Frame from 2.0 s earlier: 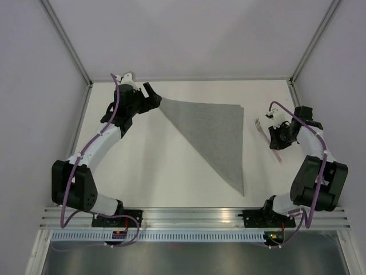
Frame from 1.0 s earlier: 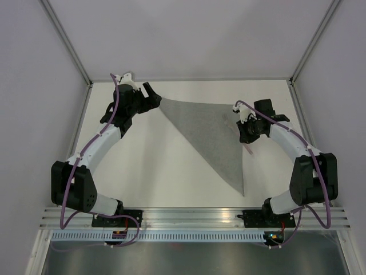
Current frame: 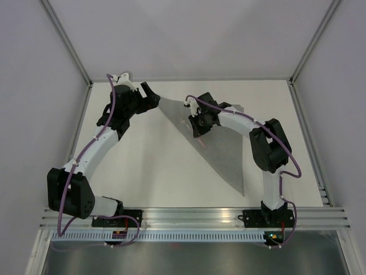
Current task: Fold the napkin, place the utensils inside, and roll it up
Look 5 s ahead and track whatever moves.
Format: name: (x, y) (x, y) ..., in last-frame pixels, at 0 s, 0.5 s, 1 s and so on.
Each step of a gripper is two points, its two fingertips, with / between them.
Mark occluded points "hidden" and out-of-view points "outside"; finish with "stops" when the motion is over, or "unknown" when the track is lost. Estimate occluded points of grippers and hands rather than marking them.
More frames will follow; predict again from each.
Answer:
robot's right gripper: (195, 136)/(196, 135) (193, 140)/(193, 139) (193, 141)/(194, 141) (193, 141)/(194, 141) (193, 141)/(194, 141) (194, 142)/(195, 141) stops

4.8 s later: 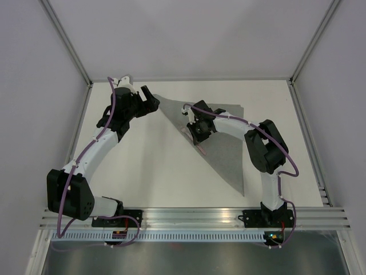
robot's left gripper: (143, 107)/(158, 101) (143, 107)/(158, 102) (143, 107)/(159, 102) (173, 113)/(188, 117) (211, 161)/(221, 176) (228, 179)/(234, 197) (234, 182)/(237, 198) (237, 184)/(240, 198) (239, 187)/(240, 194) (239, 187)/(239, 190) (240, 184)/(240, 184)
robot's right gripper: (195, 143)/(196, 143) (196, 143)/(197, 143) (193, 143)/(199, 140) (216, 99)/(224, 97) (247, 97)/(255, 98) stops

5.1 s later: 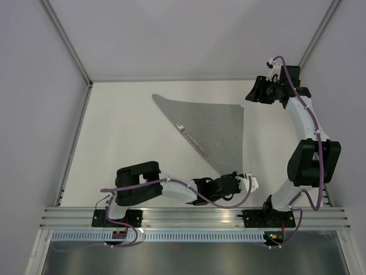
grey cloth napkin: (214, 131) (210, 127) (208, 124) stops
robot's left gripper: (240, 176)/(240, 176) (212, 137)/(212, 137) (192, 128)/(192, 128) (189, 125)/(189, 125) (186, 126)/(189, 126) (172, 119)/(180, 117) (151, 92)/(158, 88) (151, 100)/(158, 95) (153, 100)/(160, 95) (153, 97)/(160, 92) (154, 101)/(161, 96)

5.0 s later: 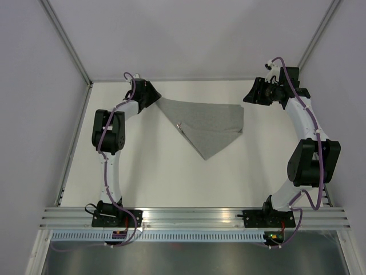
robot's left gripper: (154, 101)/(161, 96) (156, 101)/(160, 98) (159, 99)/(159, 99) (163, 104)/(163, 104) (167, 99)/(167, 99) (173, 104)/(173, 104) (181, 109)/(181, 109) (188, 108)/(188, 108) (191, 113)/(191, 113) (196, 118)/(196, 118) (201, 130)/(201, 130)

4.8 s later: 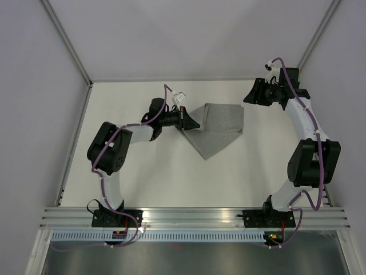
robot's left gripper: (200, 126)/(200, 126) (203, 136)/(203, 136) (203, 142)/(206, 143) (201, 145)/(205, 147) (202, 131)/(206, 133) (186, 117)/(193, 117) (179, 117)/(187, 117) (175, 117)/(183, 116) (173, 116)/(182, 115) (171, 116)/(179, 115) (169, 118)/(177, 116)
robot's right gripper: (245, 100)/(251, 101) (245, 100)/(251, 101) (245, 100)/(251, 101) (244, 100)/(251, 101) (242, 101)/(249, 101) (224, 105)/(231, 104) (208, 110)/(215, 107) (197, 116)/(203, 112) (190, 123)/(196, 118) (186, 139)/(191, 134) (187, 138)/(192, 132)

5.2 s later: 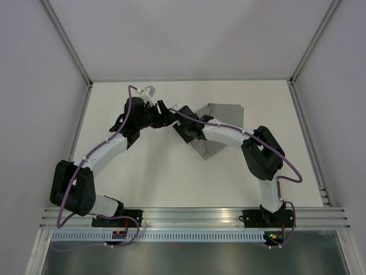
robot's left gripper: (169, 118)/(177, 117) (168, 120)/(177, 118) (168, 121)/(176, 119) (167, 122)/(175, 120) (163, 113)/(171, 111) (161, 112)/(169, 110) stops
robot's right gripper: (186, 138)/(192, 133) (186, 139)/(192, 134) (185, 140)/(191, 135) (185, 141)/(191, 136) (194, 131)/(199, 127) (203, 114)/(209, 112) (208, 115)/(213, 114) (208, 112)/(212, 112) (209, 111)/(210, 111) (211, 105)/(211, 105) (209, 110)/(211, 110)

